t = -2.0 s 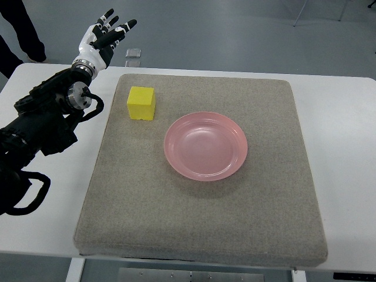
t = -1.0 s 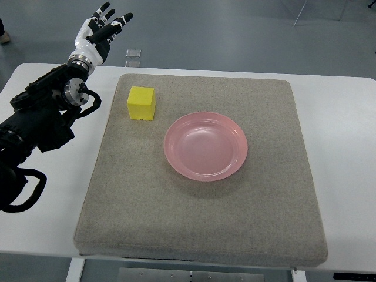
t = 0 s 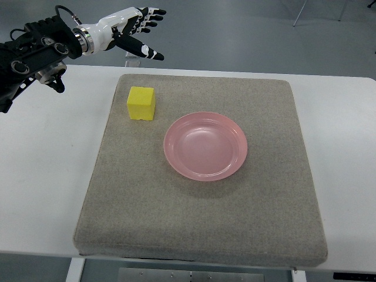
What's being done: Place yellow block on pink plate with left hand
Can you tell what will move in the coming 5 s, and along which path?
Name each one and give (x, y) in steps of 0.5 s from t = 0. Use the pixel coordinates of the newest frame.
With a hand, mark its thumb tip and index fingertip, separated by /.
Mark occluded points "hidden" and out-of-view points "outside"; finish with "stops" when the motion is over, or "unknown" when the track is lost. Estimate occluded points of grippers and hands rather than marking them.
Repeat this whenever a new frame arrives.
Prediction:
yellow block: (142, 103) (142, 103) (142, 103) (142, 103) (142, 103) (141, 104) (141, 104) (138, 104) (134, 88) (168, 87) (192, 111)
black and white robot hand: (163, 58)/(165, 12) (136, 85)/(163, 43) (125, 104)/(152, 69) (128, 115)/(153, 81) (132, 119)/(157, 85) (134, 119)/(158, 88) (135, 118)/(157, 92) (140, 115)/(153, 98) (138, 97)/(148, 81) (170, 96)/(184, 79) (191, 122)/(209, 107)

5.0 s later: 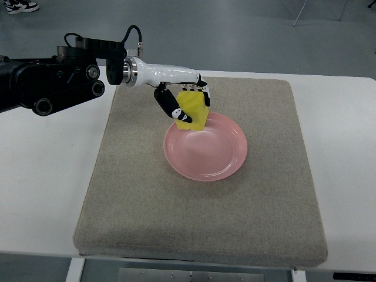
yellow block: (192, 110) (198, 128) (197, 144) (200, 138) (203, 137) stops
black and white robot hand: (191, 122)/(209, 106) (196, 139)/(214, 125) (196, 154)/(214, 141) (195, 149)/(222, 130) (190, 148)/(224, 120) (165, 119)/(194, 86) (139, 85)/(154, 45) (140, 65)/(136, 24) (147, 54)/(130, 24) (143, 42)/(123, 26) (127, 29)/(110, 19)

